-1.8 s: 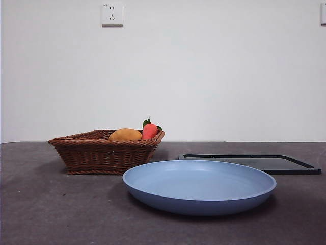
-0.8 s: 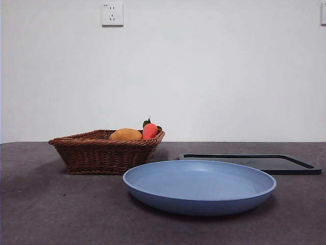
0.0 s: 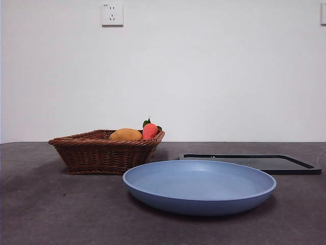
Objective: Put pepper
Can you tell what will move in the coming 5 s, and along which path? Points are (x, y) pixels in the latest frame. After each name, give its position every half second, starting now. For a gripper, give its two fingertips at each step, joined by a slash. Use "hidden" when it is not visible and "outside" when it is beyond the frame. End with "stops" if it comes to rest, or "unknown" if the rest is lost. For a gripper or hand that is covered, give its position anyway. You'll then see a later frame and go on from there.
blue plate: (199, 187) (199, 187) (199, 187) (199, 187) (204, 175) (241, 99) (278, 49) (279, 50) (279, 50) (276, 55) (259, 83)
left gripper: outside outside outside outside outside (48, 62)/(78, 38) (94, 111)/(125, 107) (97, 150)/(127, 148) (97, 158)/(120, 157) (100, 130)/(115, 131) (128, 61)/(147, 63)
right gripper: outside (267, 89)/(297, 107) (244, 167)/(275, 174) (249, 182)/(270, 183) (260, 166)/(268, 166) (284, 101)/(291, 101) outside outside outside outside outside

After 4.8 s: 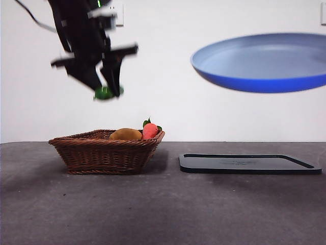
blue plate: (271, 63) (245, 106) (243, 104) (244, 104) (246, 113) (248, 142) (243, 156) stops
green pepper: (108, 92) (171, 22) (221, 78) (230, 92) (233, 103) (242, 137) (239, 152) stops
left gripper: (100, 94)/(118, 96) (161, 23)/(183, 25) (206, 84)/(230, 87) (213, 94)/(243, 97) (180, 16)/(209, 18) outside outside outside outside outside outside
right gripper: outside (297, 105)/(304, 106) (300, 102)/(308, 105) (303, 101)/(312, 106) (305, 111)/(312, 115) (296, 142)/(300, 146) (286, 155)/(289, 160) (289, 136)/(309, 144) (313, 60)/(325, 69) outside outside

